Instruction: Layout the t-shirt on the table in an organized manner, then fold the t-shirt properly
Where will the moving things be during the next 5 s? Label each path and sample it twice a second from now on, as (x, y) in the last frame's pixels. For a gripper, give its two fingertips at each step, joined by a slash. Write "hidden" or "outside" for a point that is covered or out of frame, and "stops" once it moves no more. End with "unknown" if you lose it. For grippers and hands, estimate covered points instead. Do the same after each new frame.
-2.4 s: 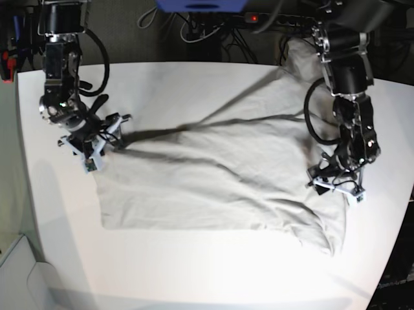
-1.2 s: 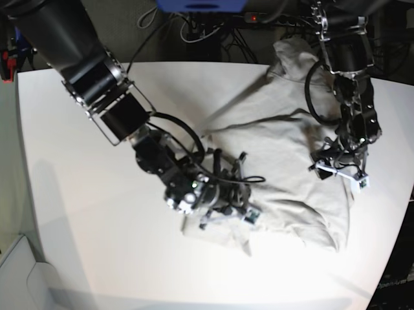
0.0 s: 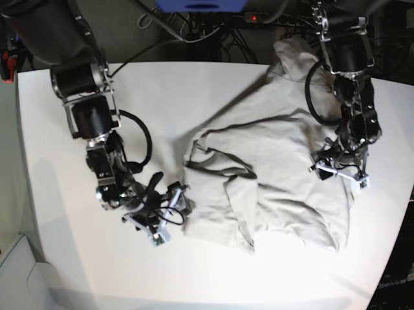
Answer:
light grey t-shirt: (277, 162) (277, 162) (276, 162) (261, 166) (228, 174) (215, 173) (206, 169) stops
robot's left gripper: (337, 161)/(317, 170) (337, 161)/(317, 170) (337, 161)/(317, 171) (336, 161)/(317, 170) (336, 161)/(317, 171) (334, 163)/(315, 173) (335, 163)/(315, 173) (335, 163)/(315, 173) (334, 163)/(314, 173) (340, 183)/(319, 192) (325, 147)/(323, 148)
robot's right gripper: (189, 212)/(168, 221) (197, 215)/(177, 222) (199, 202)/(192, 205) (158, 234)/(157, 235) (37, 184)/(37, 183) (49, 111)/(48, 111) (76, 90)/(75, 90) (88, 97)/(80, 94) (58, 133)/(49, 129) (85, 144)/(75, 141) (142, 151)/(132, 153)

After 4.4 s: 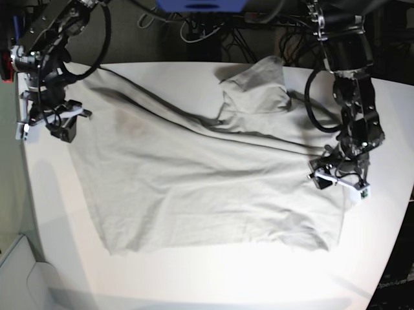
light grey t-shirt: (206, 169) (206, 169) (206, 169) (206, 169) (206, 169) (206, 169) (206, 169) (215, 159) (226, 148) (231, 145) (231, 145)
robot's left gripper: (338, 176)/(317, 185) (331, 152)/(318, 156) (294, 122)/(294, 122) (298, 88)/(281, 88) (289, 92)/(271, 93) (286, 90)/(258, 90) (282, 89)/(261, 90) (316, 86)/(314, 86) (354, 65)/(353, 66) (370, 64)/(347, 69) (372, 71)/(347, 77)
robot's right gripper: (74, 141)/(64, 137) (134, 145)/(125, 146) (155, 159)/(146, 162) (155, 164)/(145, 167) (154, 163)/(144, 166) (151, 163)/(141, 166) (151, 163)/(142, 166) (151, 164)/(142, 167) (158, 167)/(149, 169) (164, 170)/(155, 171) (181, 199)/(179, 200)

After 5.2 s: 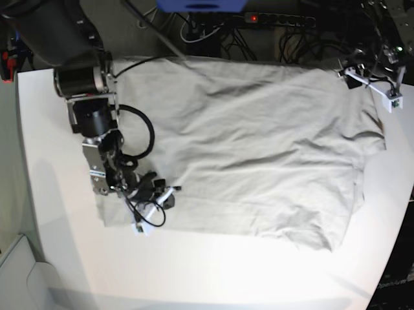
light grey t-shirt: (231, 145) (213, 146) (177, 147) (169, 147) (175, 147) (206, 154) (222, 155) (226, 156) (231, 156) (264, 156) (282, 159)
robot's left gripper: (372, 72)/(347, 79) (373, 81)/(348, 87) (350, 104)/(325, 113) (314, 110)/(294, 118) (281, 117)/(281, 117) (323, 159)/(323, 159) (348, 217)/(348, 217) (274, 183)/(274, 183) (246, 117)/(246, 117) (307, 151)/(306, 151) (336, 181)/(336, 181)
robot's right gripper: (172, 204)/(171, 204) (125, 214)/(125, 214) (80, 214)/(79, 214) (82, 215)/(82, 215) (85, 214)/(84, 214) (85, 215)/(84, 215) (78, 204)/(77, 204) (56, 197)/(55, 197) (50, 199)/(49, 198) (62, 199)/(62, 198) (97, 187)/(96, 187)

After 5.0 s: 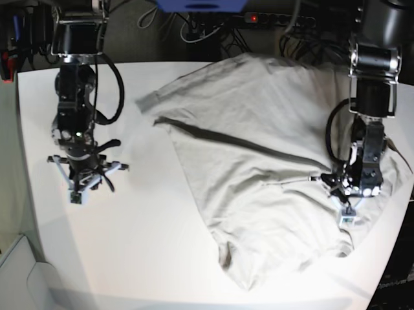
light grey t-shirt: (282, 159) (282, 159) (282, 160) (276, 166) (256, 172) (244, 166) (243, 163) (239, 161) (241, 160) (241, 163) (241, 167)
robot's left gripper: (336, 181)/(336, 181) (335, 146)/(335, 146) (317, 103)/(316, 103) (321, 123)/(320, 123) (326, 157)/(326, 157) (315, 169)/(315, 169) (340, 183)/(340, 183) (308, 122)/(308, 122) (309, 126)/(309, 126) (315, 136)/(315, 136) (324, 169)/(324, 169)
robot's right gripper: (97, 187)/(96, 187) (162, 206)/(161, 207) (223, 219)/(223, 219) (219, 199)/(219, 200) (160, 201)/(159, 201) (127, 176)/(126, 176) (201, 148)/(200, 148) (196, 199)/(195, 200) (182, 238)/(181, 239) (172, 212)/(171, 212) (168, 190)/(167, 191)

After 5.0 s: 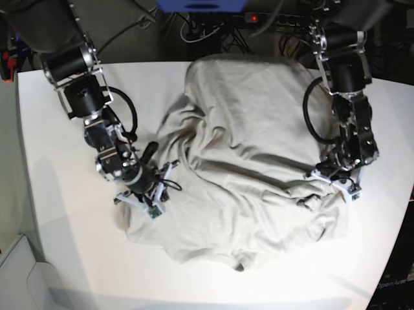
light grey t-shirt: (241, 167) (257, 155) (262, 156) (260, 156) (246, 169) (232, 181) (224, 186) (221, 186) (221, 184) (221, 181) (221, 180)
robot's left gripper: (324, 169)/(324, 169) (306, 191)/(306, 191) (314, 204)/(314, 204) (299, 143)/(299, 143) (293, 154)/(293, 154) (321, 174)/(321, 174) (342, 191)/(342, 191) (312, 139)/(312, 139) (343, 140)/(343, 140) (343, 162)/(343, 162) (344, 158)/(344, 158)
robot's right gripper: (168, 190)/(167, 191) (213, 139)/(213, 139) (204, 196)/(203, 197) (192, 191)/(192, 191) (150, 208)/(149, 208) (93, 199)/(93, 199) (84, 180)/(83, 180) (82, 189)/(81, 189) (93, 153)/(92, 153) (118, 111)/(117, 111) (120, 105)/(119, 105)

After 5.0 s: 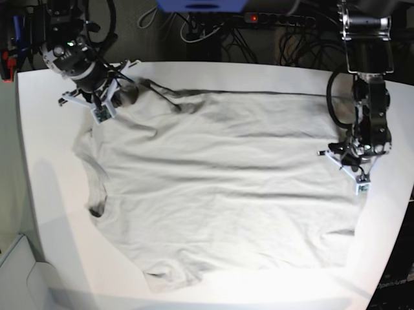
robot's left gripper: (344, 158)/(344, 158) (356, 145)/(356, 145) (355, 138)/(355, 138) (355, 137)/(355, 137) (355, 134)/(355, 134) stops
robot's right gripper: (120, 105)/(119, 105) (125, 100)/(124, 100) (132, 92)/(115, 101) (122, 82)/(104, 92) (122, 101)/(109, 108) (123, 140)/(122, 141) (145, 159)/(144, 160) (150, 166)/(141, 176) (139, 144)/(119, 164) (150, 126)/(132, 145) (141, 127)/(141, 128)

